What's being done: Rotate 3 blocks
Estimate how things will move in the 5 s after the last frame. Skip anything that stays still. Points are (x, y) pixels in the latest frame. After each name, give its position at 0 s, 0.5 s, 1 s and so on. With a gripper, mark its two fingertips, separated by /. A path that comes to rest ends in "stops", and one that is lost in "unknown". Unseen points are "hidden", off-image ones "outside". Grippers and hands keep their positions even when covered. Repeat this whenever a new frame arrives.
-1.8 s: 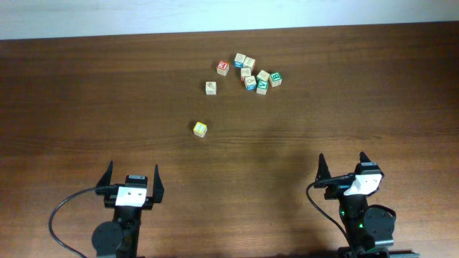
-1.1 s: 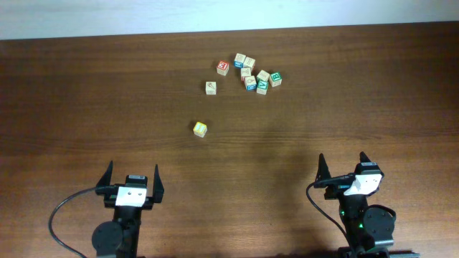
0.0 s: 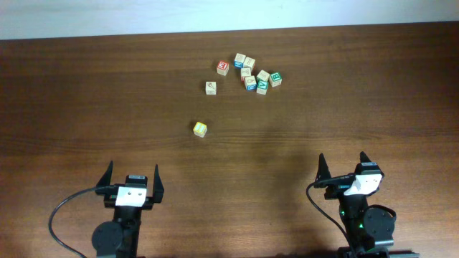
yellow letter block: (200, 130) (200, 130) (200, 130) (200, 130) (200, 130) (200, 130) (200, 130) (207, 132) (209, 133) stops
robot's left gripper: (114, 162)/(154, 165) (110, 159)/(152, 162) (107, 153)/(149, 156) (104, 117)/(146, 124) (142, 101)/(173, 106) (174, 119)/(182, 119) (189, 123)/(189, 123) (202, 132)/(202, 132) (205, 136)/(205, 136) (206, 129)/(206, 129) (165, 75)/(169, 74)
robot's right gripper: (322, 156)/(358, 153) (322, 156)/(359, 152) (325, 151)/(364, 146) (317, 123)/(355, 113) (296, 91)/(328, 85) (280, 89)/(303, 92) (278, 90)/(301, 94) (278, 90)/(301, 94) (279, 92)/(302, 96) (280, 92)/(303, 96) (275, 66)/(298, 70)

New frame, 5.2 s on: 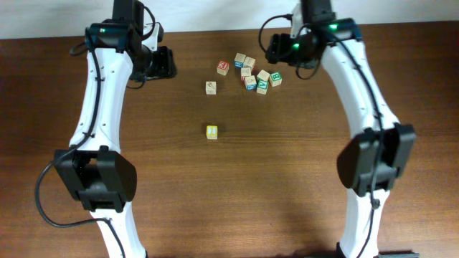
green B block: (275, 79) (275, 79) hidden hidden (283, 98) (251, 122) (235, 133) stops
robot's right gripper: (265, 55)/(288, 58) (269, 71)/(290, 65) (270, 78)/(283, 74) (273, 78)/(281, 76) (278, 90)/(286, 90) (245, 124)/(255, 122) (226, 132)/(236, 131) (224, 137)/(241, 136) (259, 68)/(278, 71) (256, 64)/(273, 68) (258, 72)/(267, 76)

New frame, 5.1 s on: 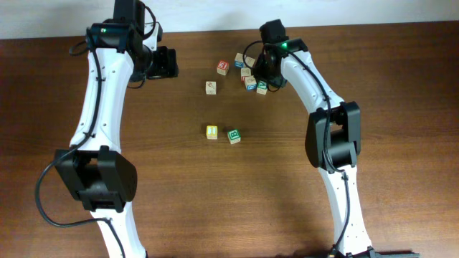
green B block: (234, 136) (234, 136) (234, 136) (234, 136) (234, 136) (234, 136) (233, 135) (228, 133) (227, 133) stops
green N block: hidden (280, 87) (280, 93) (257, 131) (256, 131) stops
robot's left gripper: (151, 74)/(177, 70) (151, 75)/(177, 71) (151, 74)/(177, 70) (150, 74)/(178, 70) (150, 74)/(178, 70) (168, 97)/(168, 97) (179, 100)/(179, 100) (168, 99)/(170, 98) stops
robot's right gripper: (260, 74)/(267, 78) (282, 85)/(287, 87) (270, 89)/(278, 89) (251, 131)/(258, 130) (245, 128)/(258, 126) (247, 125)/(257, 125) (241, 139)/(241, 139) (239, 139)/(240, 139) (233, 132)/(235, 132) stops

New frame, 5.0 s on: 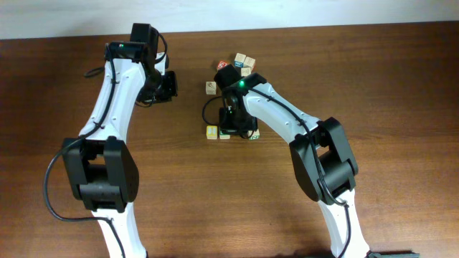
green N block: (253, 133) (253, 133) (253, 133) (253, 133) (246, 134) (236, 134) (229, 133) stops
robot's left gripper: (168, 99)/(170, 98) (167, 99)/(171, 98) (167, 99)/(171, 98) (167, 99)/(171, 98) (167, 99)/(171, 98) (167, 99)/(171, 98) (167, 99)/(171, 98) (172, 100)/(172, 100) (173, 91)/(173, 91) (182, 117)/(182, 117) (194, 131)/(194, 131)
robot's right gripper: (231, 133)/(232, 133) (229, 132)/(231, 132) (227, 134)/(229, 134) (252, 111)/(260, 111) (262, 130)/(269, 130) (240, 138)/(246, 137) (236, 134)/(242, 134) (262, 99)/(266, 100) (284, 104)/(284, 104) (268, 116)/(270, 116) (256, 123)/(256, 123)

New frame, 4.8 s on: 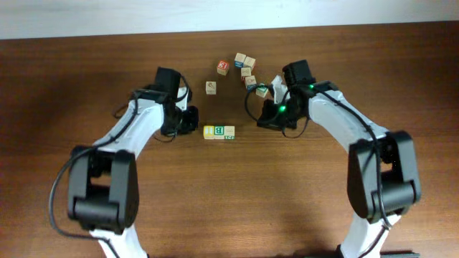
green N block: (229, 133) (229, 133) (229, 133) (229, 133) (229, 133) (229, 133) (229, 133) (228, 133) (226, 133) (224, 129) (221, 130)
robot's left gripper: (193, 128)/(193, 128) (198, 129)/(198, 129) (199, 129)/(199, 129) (200, 132)/(200, 132) (202, 132)/(202, 132) (205, 132)/(205, 132) (205, 132)/(205, 132) (203, 132)/(203, 132) (201, 132)/(201, 132) stops
robot's right gripper: (258, 123)/(258, 123) (254, 126)/(254, 126) (246, 130)/(246, 130) (243, 130)/(243, 130) (238, 130)/(238, 130) (237, 131)/(237, 131) (236, 131)/(236, 131) (234, 133)/(234, 133) (232, 133)/(232, 133) (228, 128)/(229, 128) (227, 129)/(227, 129)

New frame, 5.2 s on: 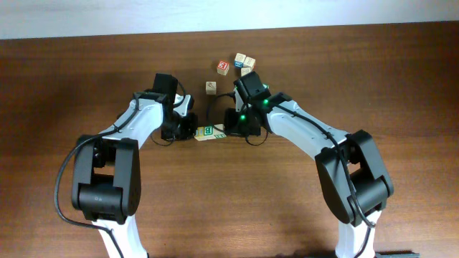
green N block: (219, 130) (216, 129) (213, 128) hidden (203, 128) (203, 128) (203, 128) (203, 128) (203, 128) (202, 127) (199, 126)
robot's left gripper: (196, 136)/(196, 136) (193, 137)/(193, 137) (192, 137)/(192, 137) (197, 138)/(197, 138) (175, 130)/(175, 130) (175, 130)/(175, 130) (181, 126)/(181, 126) (189, 126)/(189, 126) stops
robot's right gripper: (224, 130)/(224, 130) (220, 130)/(220, 130) (214, 127)/(214, 127) (201, 132)/(202, 132) (200, 133)/(201, 133) (202, 128)/(202, 128) (223, 116)/(223, 116) (216, 129)/(216, 129) (214, 130)/(214, 130) (209, 132)/(209, 132) (206, 131)/(206, 131)

